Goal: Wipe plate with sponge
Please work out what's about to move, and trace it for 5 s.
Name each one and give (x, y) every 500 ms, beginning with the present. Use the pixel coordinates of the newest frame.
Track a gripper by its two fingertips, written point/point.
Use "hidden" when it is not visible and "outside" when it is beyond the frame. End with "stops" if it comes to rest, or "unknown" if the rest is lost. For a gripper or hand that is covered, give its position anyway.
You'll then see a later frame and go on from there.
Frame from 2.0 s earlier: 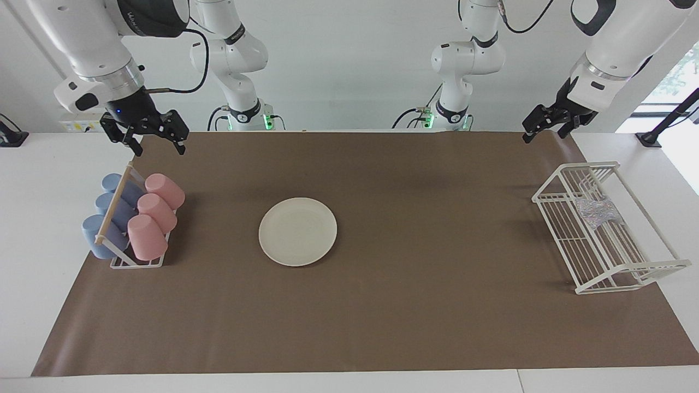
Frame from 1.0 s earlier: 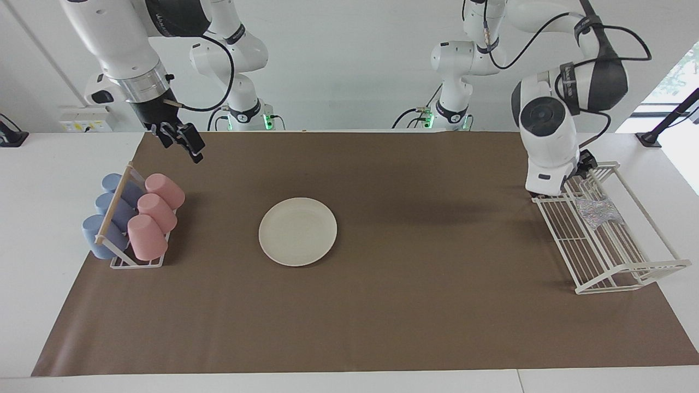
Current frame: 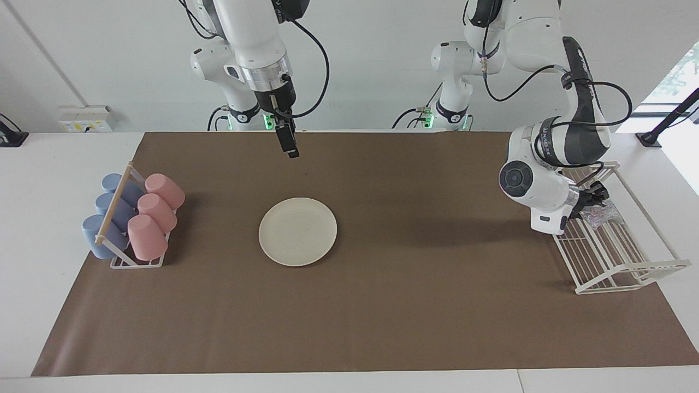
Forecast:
silvery mesh sponge: (597, 212) (604, 210) (596, 213) (538, 193) (492, 180) (447, 166) (408, 154) (404, 152) stops
robot's left gripper: (582, 215)/(601, 203) (591, 211)/(592, 210) (589, 208)/(590, 208) (544, 187)/(545, 186) (520, 164)/(521, 164) (460, 152)/(460, 152) (423, 149)/(423, 150) (420, 148)/(420, 148) (420, 146)/(420, 147) (419, 145)/(419, 146) (422, 138)/(421, 153)
robot's right gripper: (293, 130)/(296, 156) (349, 146)/(348, 174) (361, 139)/(362, 167) (365, 137)/(366, 164) (371, 133)/(374, 160) (381, 133)/(386, 159) (392, 140)/(399, 162) (391, 139)/(398, 161) (393, 149)/(396, 160) (395, 154)/(395, 155) (394, 155)/(394, 156)

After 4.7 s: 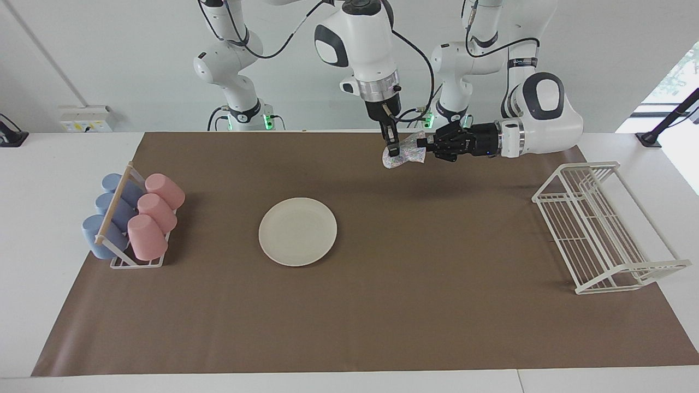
silvery mesh sponge: (404, 151) (399, 153) (349, 183) (317, 204) (309, 214) (298, 217) (298, 217) (312, 214) (294, 226) (306, 224) (319, 220)
robot's left gripper: (419, 143)/(418, 147) (425, 136)/(425, 157) (431, 153)/(440, 171) (458, 161)/(473, 176) (474, 164)/(494, 176) stops
robot's right gripper: (395, 154)/(395, 156) (390, 157)/(390, 158) (342, 186)/(342, 187) (304, 215)/(304, 216) (303, 218)/(303, 219) (281, 225)/(282, 226) (291, 223)/(292, 224) (304, 220)/(305, 220) (285, 233)/(286, 234) (301, 228)/(302, 229) (318, 223)/(319, 224)

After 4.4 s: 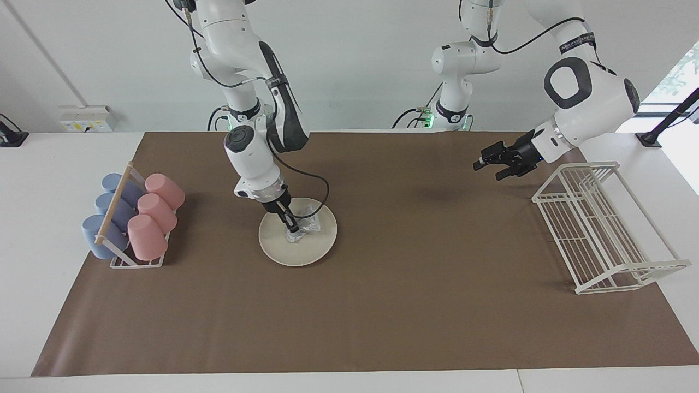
silvery mesh sponge: (304, 225) (317, 220) (331, 214) (353, 192) (372, 147) (382, 144) (386, 144) (386, 144) (386, 144) (388, 145) (407, 156)
robot's left gripper: (476, 168)/(496, 177) (476, 168)/(496, 178) (476, 168)/(496, 178) (470, 166)/(487, 177) (450, 148)/(456, 164) (419, 135)/(424, 154) (400, 136)/(406, 154) (396, 139)/(399, 146) (397, 142)/(397, 143) (399, 143)/(399, 144) (413, 157)/(414, 157)
robot's right gripper: (295, 230)/(295, 231) (319, 223)/(319, 224) (321, 221)/(322, 222) (345, 199)/(345, 200) (362, 151)/(363, 153) (373, 147)/(373, 148) (377, 146)/(377, 147) (377, 146)/(377, 148) (377, 146)/(377, 148) (370, 139)/(379, 155) (304, 143)/(329, 160)

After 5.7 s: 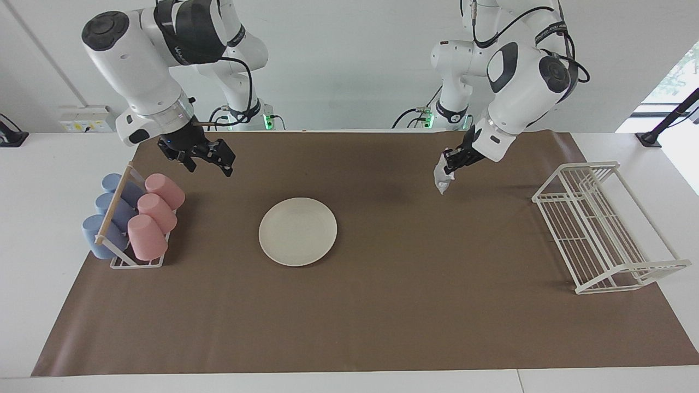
silvery mesh sponge: (443, 174) (492, 170) (549, 164) (585, 173) (591, 195) (597, 212) (597, 214) (596, 209) stops
robot's left gripper: (447, 172)/(448, 171) (493, 163)/(494, 163) (538, 163)/(539, 163) (584, 174)/(585, 173) (593, 206)/(594, 205) (583, 216)/(584, 216) (578, 221)/(584, 218) (589, 214)/(616, 203) (577, 213)/(616, 198) (576, 200)/(613, 182) (560, 147)/(594, 137)
robot's right gripper: (196, 170)/(230, 174) (168, 172)/(204, 171) (156, 153)/(195, 152) (151, 153)/(190, 153) stops

